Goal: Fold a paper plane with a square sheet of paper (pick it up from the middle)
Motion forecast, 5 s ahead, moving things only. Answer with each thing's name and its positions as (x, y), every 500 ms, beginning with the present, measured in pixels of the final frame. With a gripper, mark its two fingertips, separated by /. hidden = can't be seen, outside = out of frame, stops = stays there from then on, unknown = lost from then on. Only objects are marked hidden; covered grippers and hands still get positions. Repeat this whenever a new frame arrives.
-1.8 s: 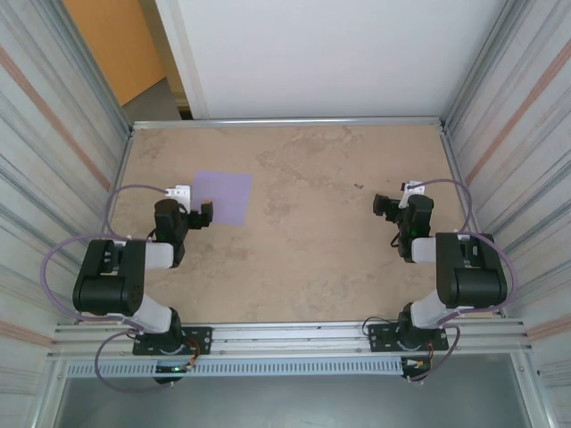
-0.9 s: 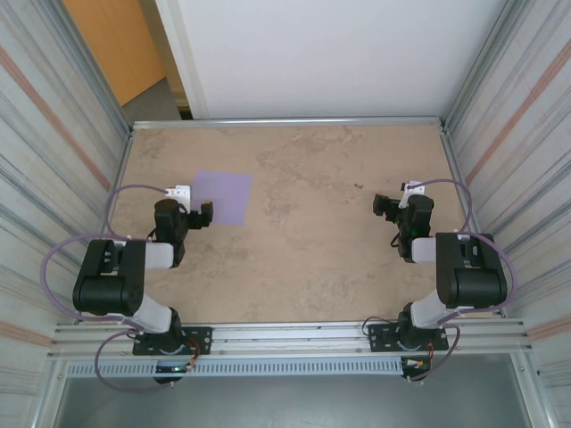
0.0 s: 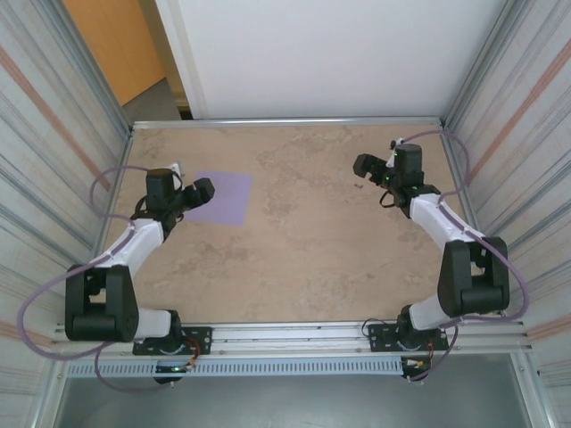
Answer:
purple square paper sheet: (219, 197) (219, 197) (228, 199) (251, 213) (272, 231) (274, 233) (280, 234) (283, 235) (283, 235) stops
robot's left gripper: (189, 193)/(209, 185) (210, 198)/(216, 194) (213, 204)/(216, 202) (251, 221)/(253, 219) (269, 241)/(271, 238) (263, 222)/(267, 219) (262, 226)/(266, 223) (264, 229)/(266, 228) (264, 232)/(265, 231) (266, 231)/(267, 231) (269, 231)/(273, 228)
robot's right gripper: (360, 162)/(386, 172) (321, 181)/(339, 188) (320, 184)/(338, 191) (317, 197)/(329, 203) (299, 225)/(302, 226) (302, 233)/(303, 233) (310, 231)/(311, 231) (308, 229)/(309, 229) (308, 230)/(309, 230) (306, 229)/(306, 229) (300, 225)/(301, 226)

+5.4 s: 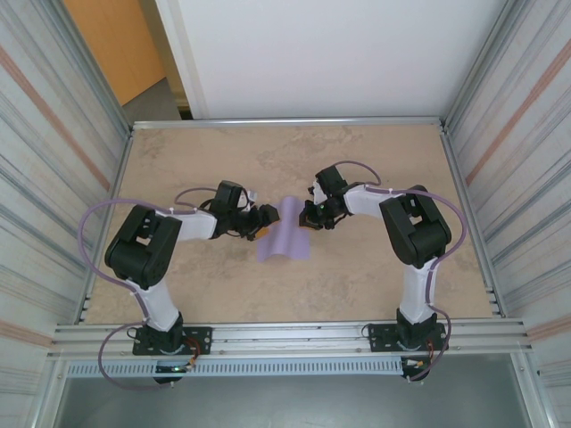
purple square paper sheet: (284, 228) (279, 229) (275, 230) (276, 214) (277, 198) (279, 195) (283, 201) (292, 206) (305, 207) (288, 217) (289, 220)
robot's left gripper: (269, 230)/(280, 220) (269, 230)/(281, 220) (269, 231)/(279, 225) (270, 225)/(274, 223) (269, 195)/(271, 192) (271, 195)/(272, 193) (270, 199)/(273, 195) (260, 212)/(268, 203) (257, 214)/(265, 204) (261, 221)/(271, 211) (271, 225)/(283, 216)
robot's right gripper: (299, 225)/(300, 225) (289, 228)/(290, 228) (285, 228)/(286, 228) (299, 216)/(304, 219) (293, 190)/(301, 198) (288, 187)/(292, 193) (292, 190)/(293, 190) (312, 193)/(312, 193) (300, 189)/(300, 189) (289, 205)/(289, 206) (292, 211)/(293, 212)

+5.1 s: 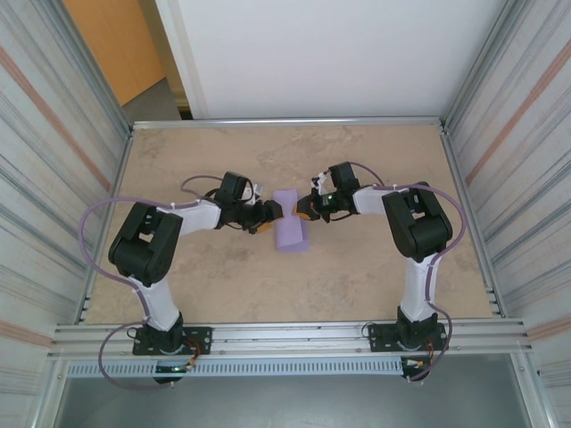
robot's left gripper: (271, 224)/(283, 216) (276, 226)/(285, 221) (276, 226)/(284, 222) (276, 227)/(285, 223) (276, 228)/(286, 225) stops
robot's right gripper: (293, 212)/(293, 212) (293, 213)/(294, 213) (294, 214)/(296, 215) (305, 206)/(310, 210) (311, 206)/(317, 210) (313, 207)/(318, 210) (313, 204)/(319, 207) (311, 204)/(316, 207) (308, 207)/(313, 210) (307, 208)/(311, 211) (301, 211)/(305, 214)

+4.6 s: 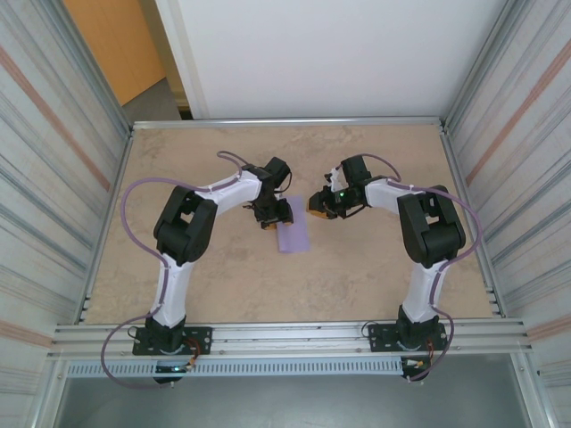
robot's left gripper: (275, 231)/(287, 228) (275, 231)/(287, 228) (275, 231)/(287, 228) (275, 228)/(288, 225) (266, 212)/(278, 209) (287, 216)/(291, 215) (294, 217)/(295, 217) (293, 223)/(294, 223) (287, 226)/(288, 226) (281, 227)/(282, 226) (276, 220)/(277, 219)
robot's right gripper: (307, 209)/(311, 212) (300, 212)/(303, 214) (300, 221)/(303, 222) (302, 223)/(304, 224) stops

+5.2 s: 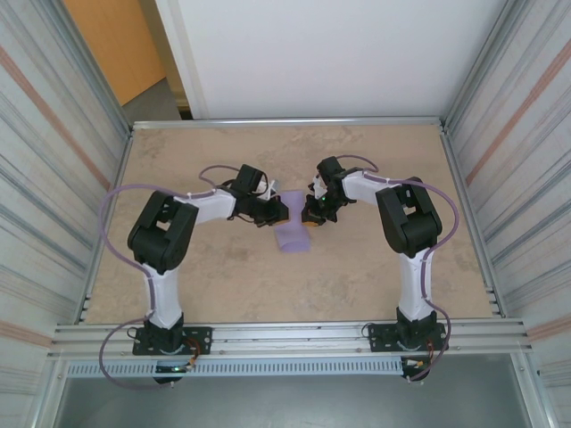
robot's left gripper: (289, 219)/(290, 218) (282, 219)/(283, 218) (268, 211)/(269, 211) (284, 210)/(286, 209) (266, 203)/(267, 202) (285, 199)/(287, 199) (273, 194)/(275, 193) (274, 195)/(276, 194) (287, 230)/(289, 229) (284, 238)/(285, 237) (281, 242)/(282, 241)

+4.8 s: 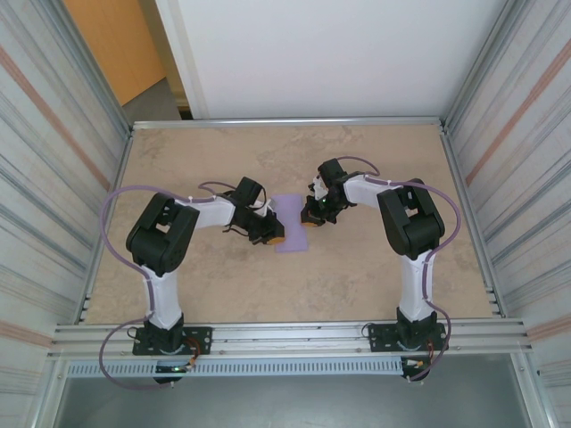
robot's left gripper: (283, 239)/(285, 238) (270, 252)/(272, 251) (283, 227)/(284, 226) (272, 235)/(274, 235) (285, 239)/(286, 239) (276, 252)/(278, 252) (273, 235)/(276, 234) (276, 221)/(280, 219) (277, 217)/(282, 215) (275, 221)/(280, 218) (274, 221)/(278, 218)
robot's right gripper: (303, 226)/(304, 226) (303, 226)/(304, 227) (303, 226)/(304, 227) (303, 226)/(304, 226) (303, 226)/(304, 227) (303, 226)/(304, 226) (299, 221)/(305, 223) (312, 229)/(321, 233) (307, 230)/(315, 234) (303, 238)/(311, 242) (303, 245)/(310, 248)

